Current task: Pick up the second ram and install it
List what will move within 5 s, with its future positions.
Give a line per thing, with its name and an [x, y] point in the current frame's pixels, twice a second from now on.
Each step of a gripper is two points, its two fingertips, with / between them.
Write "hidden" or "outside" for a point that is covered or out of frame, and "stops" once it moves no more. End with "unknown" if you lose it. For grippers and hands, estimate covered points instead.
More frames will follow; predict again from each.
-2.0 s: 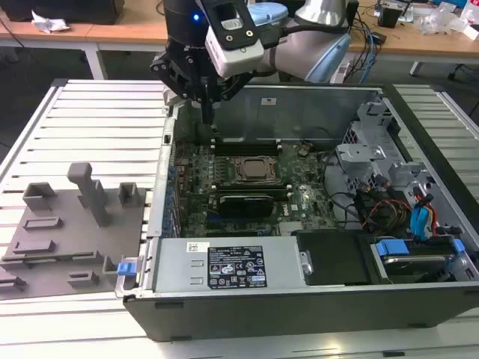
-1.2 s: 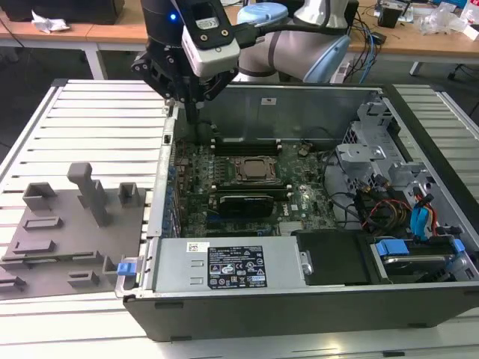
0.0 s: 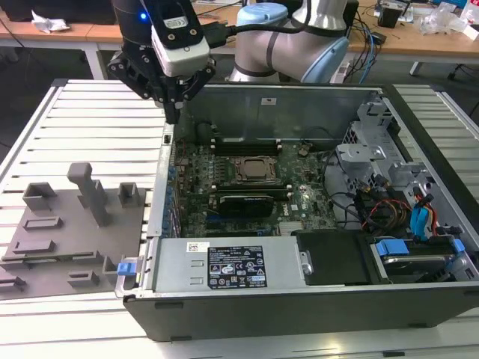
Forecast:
gripper: [156, 144]/[156, 144] [148, 145]/[147, 145] [142, 145]/[142, 145] [127, 147]/[126, 147] [117, 147]/[116, 147] [109, 148]/[109, 148] [99, 149]/[99, 149] [90, 149]/[90, 149] [79, 150]/[78, 150] [71, 151]/[71, 151] [62, 152]/[61, 152]

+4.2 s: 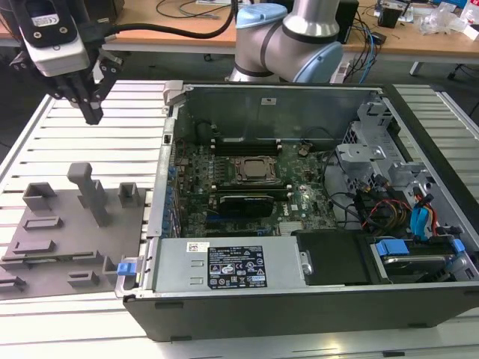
gripper: [76, 150]/[76, 150] [68, 151]/[67, 151] [59, 152]/[58, 152] [49, 153]/[48, 153] [40, 153]/[40, 153] [29, 154]/[29, 154] [16, 155]/[16, 155] [4, 156]/[3, 156] outside outside outside

